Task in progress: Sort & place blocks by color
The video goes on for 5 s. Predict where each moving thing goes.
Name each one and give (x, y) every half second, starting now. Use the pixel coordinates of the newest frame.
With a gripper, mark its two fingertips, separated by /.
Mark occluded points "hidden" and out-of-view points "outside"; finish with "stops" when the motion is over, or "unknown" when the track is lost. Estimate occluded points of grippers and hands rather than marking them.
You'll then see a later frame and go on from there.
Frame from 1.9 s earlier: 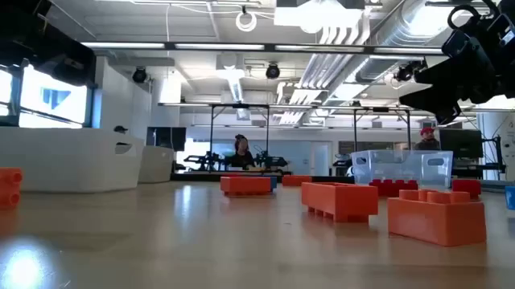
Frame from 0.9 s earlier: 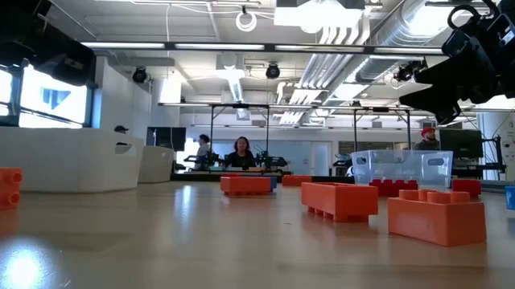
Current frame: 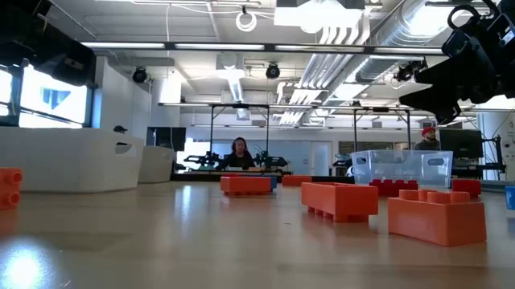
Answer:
robot's left gripper: (65, 50)/(26, 33) (65, 50)/(26, 33) (67, 46)/(28, 29) (75, 51)/(41, 33) (93, 62)/(71, 42) (97, 64)/(77, 44) (106, 68)/(90, 50) (107, 68)/(91, 51) (110, 69)/(96, 54) stops
robot's right gripper: (414, 83)/(400, 102) (414, 83)/(400, 102) (414, 84)/(399, 101) (414, 85)/(399, 101) (412, 71)/(398, 94) (399, 22)/(390, 45) (386, 36)/(388, 51) (381, 89)/(387, 97) (383, 145)/(393, 150) (383, 177)/(391, 179) (393, 201)/(400, 199)

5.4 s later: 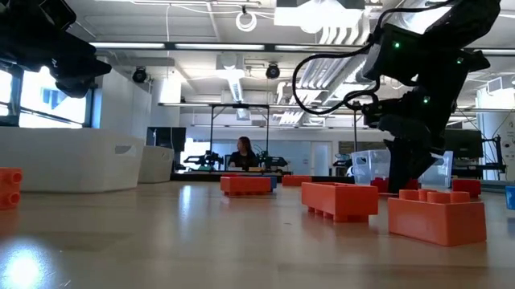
red block: (394, 186) (378, 150) (367, 99) (368, 80) (378, 98) (386, 126) (389, 152) (387, 166) (385, 180) stops
robot's left gripper: (110, 69)/(96, 54) (110, 69)/(96, 54) (111, 69)/(97, 55) (111, 70)/(97, 55) (111, 70)/(97, 55) (109, 72)/(95, 57) (109, 73)/(95, 58) (109, 73)/(95, 58) (115, 78)/(102, 61) (119, 67)/(108, 41) (116, 38)/(107, 6)
robot's right gripper: (392, 193)/(396, 193) (371, 153)/(376, 156) (354, 100)/(360, 102) (358, 77)/(365, 78) (370, 100)/(378, 100) (377, 135)/(385, 136) (380, 156)/(391, 157) (377, 155)/(393, 157) (369, 135)/(385, 139) (354, 98)/(367, 107) (350, 90)/(361, 100)

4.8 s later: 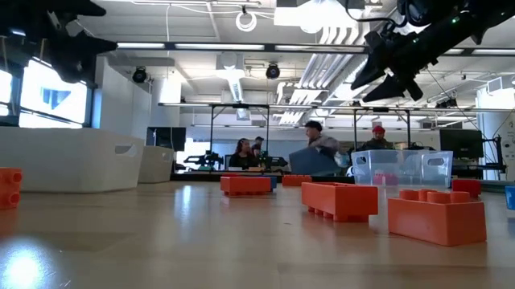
orange block: (6, 189) (6, 189) (6, 189) (6, 189) (6, 189) (6, 189) (6, 189) (6, 189) hidden hidden (30, 114)
robot's left gripper: (117, 46)/(106, 16) (107, 40)/(104, 4) (51, 65)/(52, 22) (4, 71)/(13, 36) (7, 126)/(23, 108) outside/(11, 147) outside/(12, 162) outside outside outside (78, 116)/(80, 110)
robot's right gripper: (350, 91)/(362, 101) (351, 91)/(362, 101) (355, 97)/(366, 106) (356, 98)/(367, 106) (357, 101)/(368, 108) (358, 102)/(369, 110) (359, 102)/(370, 110) (359, 102)/(370, 110) (359, 103)/(370, 111) (359, 103)/(370, 111) (355, 95)/(365, 106)

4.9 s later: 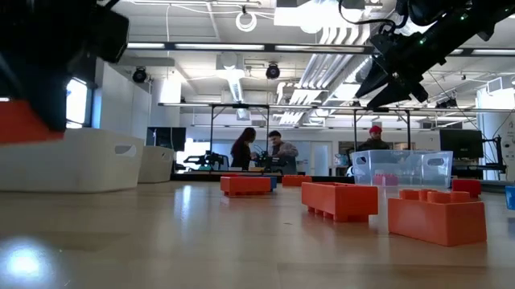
orange block: (21, 122) (67, 83) (72, 89) (70, 111) hidden hidden hidden hidden hidden hidden hidden
blue block: (513, 197) (513, 197) (513, 197) (513, 197) (513, 197) (513, 197) (513, 197) (513, 197) (513, 197) (512, 197) (450, 150)
robot's left gripper: (62, 135)/(64, 130) (117, 72)/(118, 65) (100, 94)/(101, 93) (97, 119)/(98, 119) (91, 133)/(92, 135) (87, 134)/(90, 135) (95, 121)/(100, 118) (105, 115)/(110, 110) (106, 115)/(111, 110) (112, 114)/(116, 109) (132, 109)/(134, 103)
robot's right gripper: (356, 98)/(366, 107) (353, 84)/(360, 97) (365, 99)/(368, 113) (393, 86)/(384, 104) (442, 54)/(416, 79) outside/(443, 34) outside/(491, 96) outside outside outside (490, 147)/(476, 149)

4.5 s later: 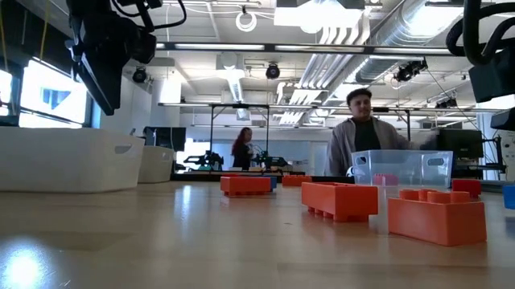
blue block: (512, 197) (450, 150) (388, 103) (333, 62) (307, 40) (281, 19) (261, 1) hidden hidden hidden hidden
robot's left gripper: (112, 114)/(116, 109) (132, 109)/(134, 103) (151, 98)/(148, 90) (169, 78)/(158, 69) (185, 51)/(169, 44) (187, 38)/(168, 29) (211, 12)/(190, 2) outside outside outside outside
robot's right gripper: outside (490, 147)/(476, 149) (387, 98)/(381, 104) (338, 73)/(333, 81) (303, 48)/(298, 59) (274, 6)/(268, 22) outside outside outside outside outside

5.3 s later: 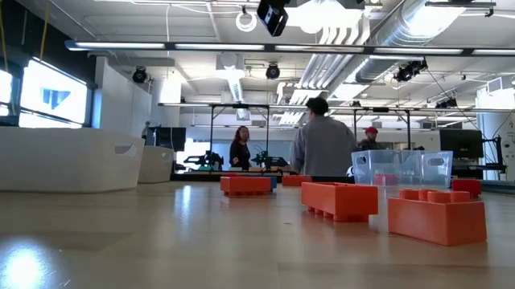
blue block: hidden hidden (212, 62) (190, 104) hidden hidden hidden hidden hidden hidden hidden
robot's left gripper: outside outside (214, 58)/(210, 59) (191, 98)/(190, 100) (169, 111)/(169, 113) (151, 119)/(154, 121) (144, 139)/(148, 141) (144, 139)/(151, 143) (149, 126)/(159, 128) (165, 105)/(172, 101) (168, 98)/(175, 92)
robot's right gripper: outside outside (239, 13)/(237, 32) (262, 83)/(264, 88) (275, 100)/(278, 100) (285, 107)/(289, 106) (292, 111)/(295, 110) (300, 119)/(303, 118) (302, 121)/(305, 121) (297, 148)/(300, 148) (300, 175)/(302, 173)

